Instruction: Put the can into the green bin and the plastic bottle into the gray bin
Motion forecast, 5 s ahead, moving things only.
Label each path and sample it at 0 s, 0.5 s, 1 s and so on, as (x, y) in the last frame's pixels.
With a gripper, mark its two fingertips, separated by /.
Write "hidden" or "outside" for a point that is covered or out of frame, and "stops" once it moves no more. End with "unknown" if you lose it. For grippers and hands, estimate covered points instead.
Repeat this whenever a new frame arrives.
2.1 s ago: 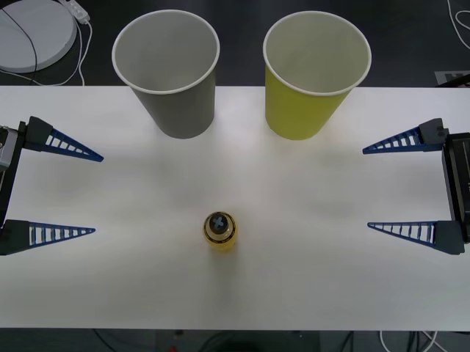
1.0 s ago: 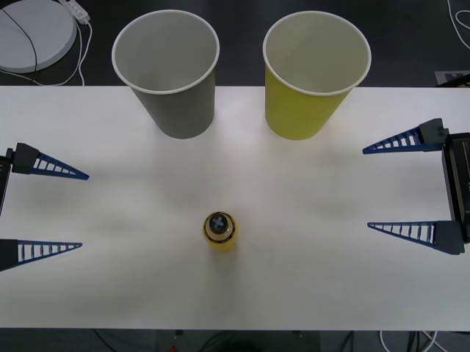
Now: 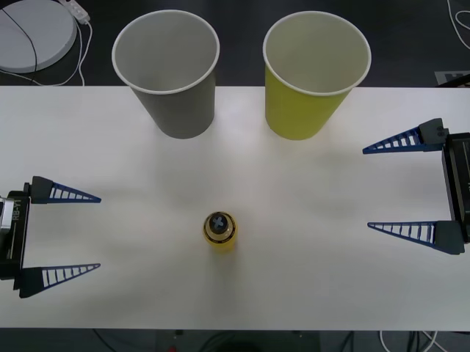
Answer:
robot's left gripper: (98, 263)/(100, 203) (126, 272)/(125, 213) (157, 269)/(153, 213) (179, 270)/(174, 214) (197, 266)/(190, 211) (214, 264)/(207, 209) (231, 258)/(221, 204) (244, 256)/(233, 202) (248, 258)/(236, 205) (246, 252)/(236, 208) (242, 235)/(239, 221)

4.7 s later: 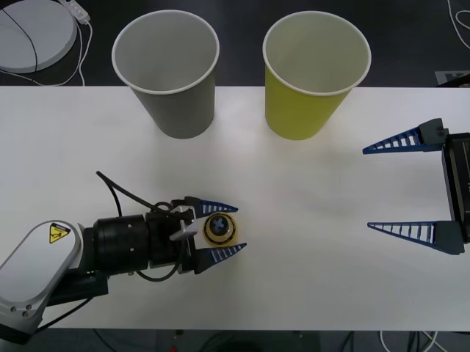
yellow plastic bottle with black cap: (220, 231) (221, 229) (220, 224) (214, 210) (189, 191) (147, 179) (105, 167) (65, 155) (41, 144) (18, 133) (2, 117)
robot's left gripper: (244, 243)/(237, 213) (242, 235)/(239, 221) (243, 228)/(239, 213) (237, 213)/(233, 198) (213, 189)/(207, 175) (173, 168)/(165, 155) (129, 161)/(122, 148) (89, 143)/(79, 132) (65, 131)/(55, 119) (36, 113)/(28, 101) (19, 100)/(12, 87)

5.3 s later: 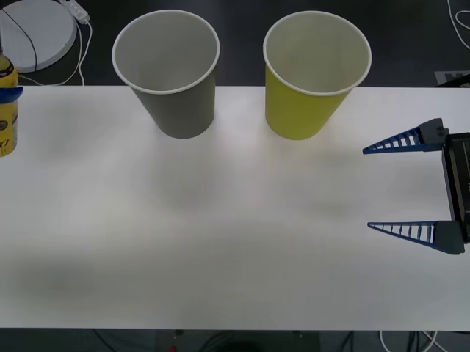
yellow plastic bottle with black cap: (3, 103) (8, 73) (24, 43) (58, 25) (82, 17) (113, 13) (140, 24) (164, 43) (185, 61) (192, 77) (191, 82)
robot's left gripper: (25, 89)/(18, 76) (35, 67)/(28, 55) (59, 30)/(52, 19) (95, 4)/outside outside outside outside (189, 0)/outside (197, 12)/outside (188, 12)/outside (152, 24)/outside

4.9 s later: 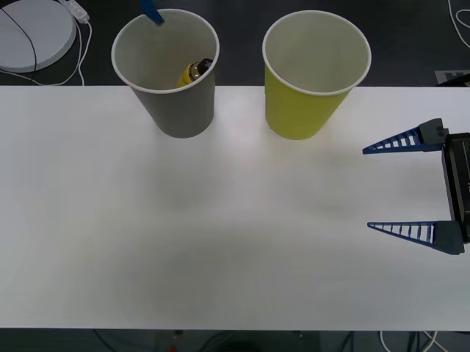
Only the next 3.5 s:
robot's left gripper: (158, 22)/outside (110, 42)/(91, 3) (85, 76)/(70, 38) (93, 106)/(81, 70) (110, 154)/(95, 109) (109, 204)/(96, 147) (97, 247)/(95, 181) (88, 260)/(90, 190)

